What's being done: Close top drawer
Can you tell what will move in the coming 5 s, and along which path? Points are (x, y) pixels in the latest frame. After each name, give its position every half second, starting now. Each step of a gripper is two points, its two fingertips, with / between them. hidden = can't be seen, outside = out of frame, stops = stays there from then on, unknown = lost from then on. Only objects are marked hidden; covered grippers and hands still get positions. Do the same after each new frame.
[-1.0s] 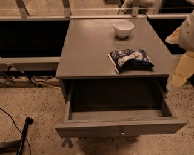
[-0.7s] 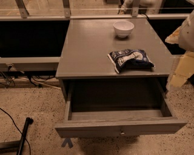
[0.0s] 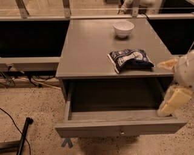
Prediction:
gray wooden drawer with knob: (119, 107) (119, 107) (119, 107) (119, 107) (119, 107) (119, 107) (119, 107) (119, 106) (119, 101) (118, 96) (117, 92)
robot gripper with yellow fingers: (157, 65)/(159, 114) (156, 90)/(153, 138) (158, 109)/(152, 154) (158, 126)/(153, 152) (153, 140)/(153, 142) (147, 139)/(147, 141) (139, 137)/(138, 139) (135, 133)/(135, 135) (132, 126)/(132, 128) (129, 118)/(129, 121) (127, 113)/(127, 115)

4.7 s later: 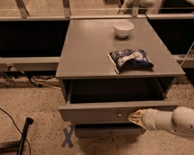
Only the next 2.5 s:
gray wooden drawer with knob: (117, 94) (117, 91) (116, 87) (115, 86) stops
robot gripper with yellow fingers: (128, 116)/(128, 118) (127, 112)/(127, 114) (125, 107)/(125, 109) (123, 105)/(124, 107) (125, 108)/(125, 110) (126, 111)/(126, 113)

